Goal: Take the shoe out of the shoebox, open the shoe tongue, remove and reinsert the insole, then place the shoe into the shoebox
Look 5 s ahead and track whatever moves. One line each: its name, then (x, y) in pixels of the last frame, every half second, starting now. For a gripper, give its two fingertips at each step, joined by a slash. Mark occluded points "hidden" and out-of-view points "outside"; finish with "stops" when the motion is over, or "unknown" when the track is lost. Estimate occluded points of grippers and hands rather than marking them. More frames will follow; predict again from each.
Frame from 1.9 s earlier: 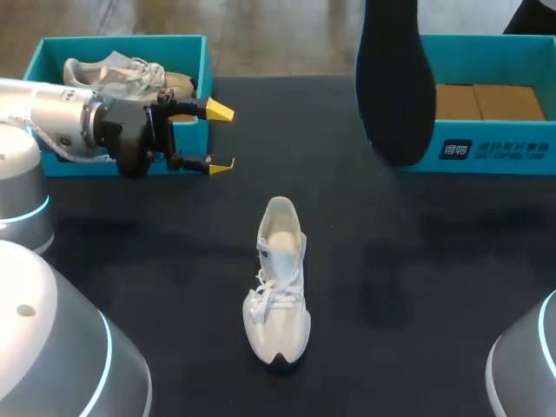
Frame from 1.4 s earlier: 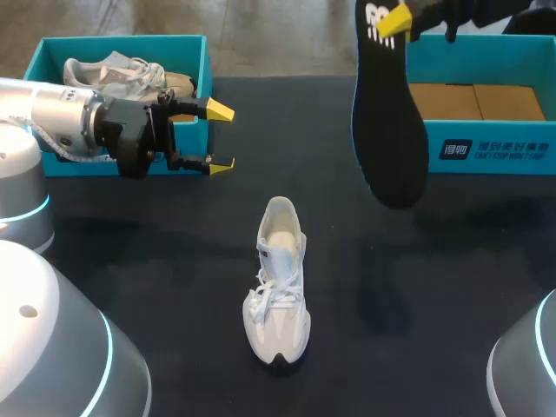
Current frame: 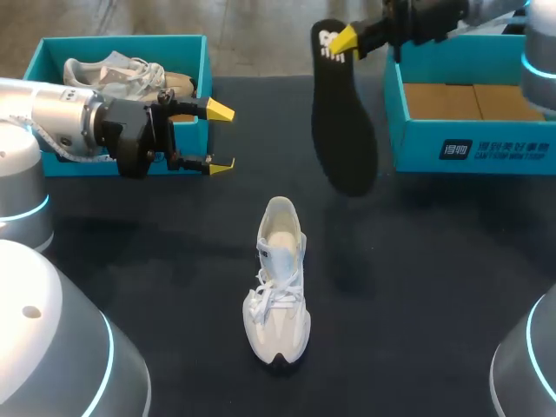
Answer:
black and blue insole: (342, 110) (311, 117) (290, 126) (277, 134) (267, 135) (260, 136) (260, 136) (261, 136) (262, 137) stops
robot's left gripper: (232, 118)/(233, 160) (232, 118)/(232, 160) (232, 118)/(233, 160) (232, 118)/(232, 160) (232, 118)/(232, 160) (232, 118)/(232, 160) (228, 119)/(232, 161) (245, 131)/(246, 153) (257, 136)/(258, 153) (263, 143)/(263, 145) (264, 142)/(265, 145)
robot's right gripper: (334, 49)/(334, 51) (305, 63)/(305, 64) (285, 72)/(286, 74) (280, 80)/(280, 81) (269, 81)/(269, 82) (266, 80)/(266, 82) (266, 81)/(266, 82) (266, 80)/(267, 82) (266, 80)/(267, 82) (266, 80)/(267, 82) (266, 68)/(269, 94)

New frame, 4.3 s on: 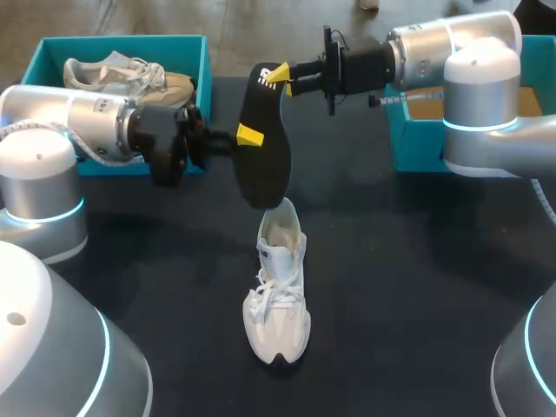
black and blue insole: (262, 137) (265, 137) (261, 137) (252, 139) (242, 140) (229, 143) (213, 135) (204, 117) (201, 111) (200, 99) (201, 103)
robot's left gripper: (261, 140)/(262, 147) (265, 143)/(265, 145) (262, 137)/(262, 139) (254, 139)/(254, 141) (241, 144)/(241, 147) (229, 145)/(229, 147) (210, 135)/(211, 138) (200, 111)/(200, 115) (196, 104)/(196, 108) (196, 92)/(196, 95) (197, 88)/(196, 90)
robot's right gripper: (266, 81)/(267, 82) (266, 76)/(268, 86) (274, 59)/(280, 105) (304, 62)/(309, 112) (326, 69)/(329, 117) (337, 68)/(340, 116) stops

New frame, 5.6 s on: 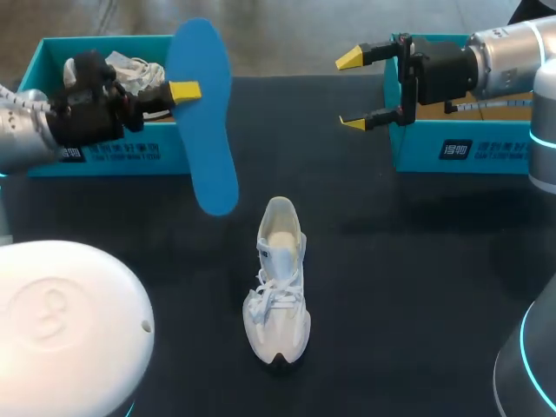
black and blue insole: (203, 113) (215, 124) (224, 119) stops
robot's left gripper: (199, 89)/(198, 88) (213, 99)/(213, 96) (223, 92)/(223, 89) (229, 90)/(228, 87) stops
robot's right gripper: (337, 68)/(340, 117) (337, 68)/(340, 117) (337, 68)/(341, 117) (337, 68)/(341, 117) (322, 46)/(335, 95) (293, 0)/(328, 48) outside/(326, 11) outside outside outside outside

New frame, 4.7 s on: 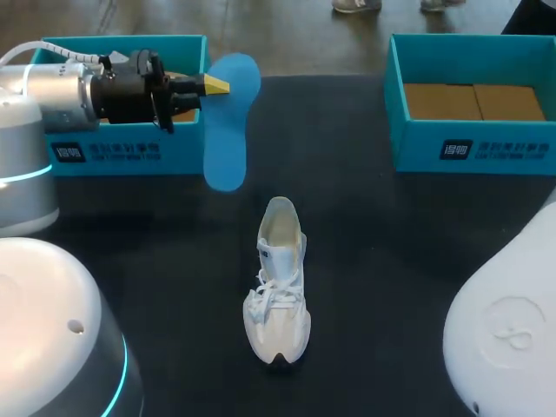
black and blue insole: (228, 118) (228, 119) (228, 119) (228, 119) (228, 119) (228, 119) (228, 119) (228, 119) (228, 119) (228, 119) (225, 97)
robot's left gripper: (229, 90)/(229, 87) (229, 90)/(229, 88) (229, 90)/(229, 88) (229, 90)/(228, 88) (229, 90)/(228, 88) (229, 90)/(228, 88) (229, 90)/(228, 88) (229, 90)/(228, 88) (229, 90)/(228, 88) (229, 90)/(228, 88) (225, 73)/(225, 71)
robot's right gripper: outside outside (266, 9)/(328, 21) (272, 23)/(325, 48) (282, 40)/(324, 71) (294, 40)/(316, 77) (296, 48)/(308, 83) (298, 44)/(312, 77) (295, 57)/(307, 90) (293, 82)/(299, 112) (294, 84)/(300, 114)

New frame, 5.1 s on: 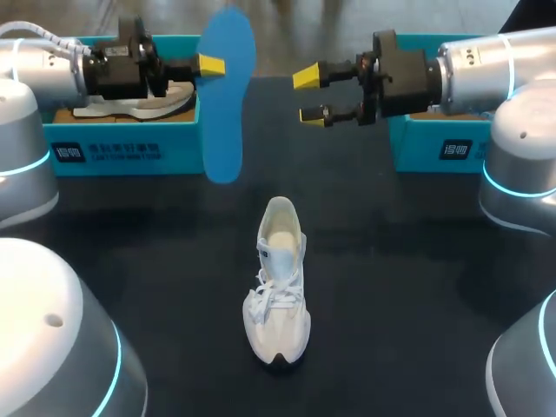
black and blue insole: (224, 91) (221, 71) (217, 51) (215, 40) (204, 47) (209, 48) (209, 46) (223, 56) (223, 71) (217, 76) (219, 85)
robot's left gripper: (224, 69)/(224, 67) (219, 54)/(219, 54) (218, 43)/(218, 44) (213, 39)/(212, 42) (210, 48)/(210, 52) (208, 47)/(207, 51) (207, 46)/(207, 50) (224, 55)/(224, 59) (220, 74)/(220, 77) (214, 80)/(214, 82) (216, 90)/(216, 93)

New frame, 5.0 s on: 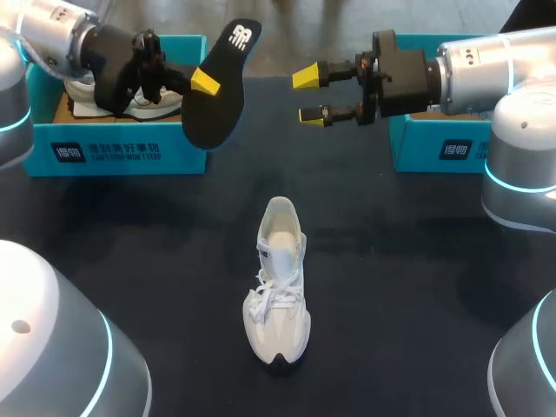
robot's right gripper: (293, 83)/(299, 113) (295, 82)/(301, 112) (314, 96)/(320, 126) (301, 97)/(308, 128) (293, 88)/(300, 121) (276, 88)/(286, 125) (257, 84)/(268, 118) (247, 86)/(253, 105) (237, 83)/(244, 100) (228, 82)/(235, 99) (223, 84)/(228, 96)

